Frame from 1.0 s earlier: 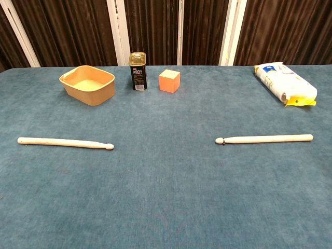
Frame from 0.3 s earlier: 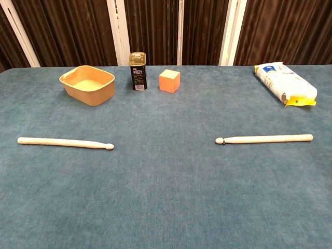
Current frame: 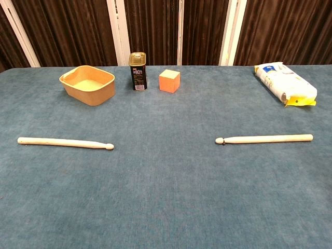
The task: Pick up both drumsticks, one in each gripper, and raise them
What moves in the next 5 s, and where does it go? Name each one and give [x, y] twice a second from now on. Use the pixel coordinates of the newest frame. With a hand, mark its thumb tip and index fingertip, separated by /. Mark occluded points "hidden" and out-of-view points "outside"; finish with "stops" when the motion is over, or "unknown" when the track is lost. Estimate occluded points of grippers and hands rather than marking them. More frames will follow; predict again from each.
wooden drumstick with black tie: [264, 139] [264, 139] [264, 139] [264, 139] [265, 139] [264, 138] [251, 122] [248, 105] [249, 100] [255, 99] [258, 99]
left robot hand: outside outside outside outside outside outside outside outside [10, 120]/[23, 107] [36, 138]/[46, 128] [42, 148]/[50, 138]
right robot hand: outside [313, 140]/[299, 119] [284, 147]/[275, 130] [283, 144]/[280, 132] [287, 144]/[286, 134] [287, 145]/[288, 136] [274, 133]/[275, 123] [272, 118]/[273, 107] [273, 113]/[275, 103] [279, 111]/[280, 102] [281, 111]/[282, 101]

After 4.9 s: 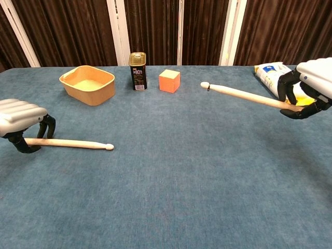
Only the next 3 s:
wooden drumstick with black tie: [258, 99] [257, 99] [253, 91] [234, 70] [206, 49] [197, 39] [193, 35]
plain wooden drumstick: [65, 143] [64, 139] [80, 118] [118, 73] [160, 52] [159, 36] [155, 26]
left robot hand: [40, 147]/[49, 138] [48, 150]/[51, 140] [63, 131]/[65, 122] [98, 92]/[99, 81] [136, 75]/[137, 62] [150, 66]/[149, 57] [156, 62]/[153, 55]
right robot hand: [281, 111]/[282, 101] [280, 110]/[282, 101] [276, 104]/[278, 94] [260, 86]/[262, 75] [234, 67]/[237, 56] [225, 62]/[229, 50] [222, 61]/[225, 49]

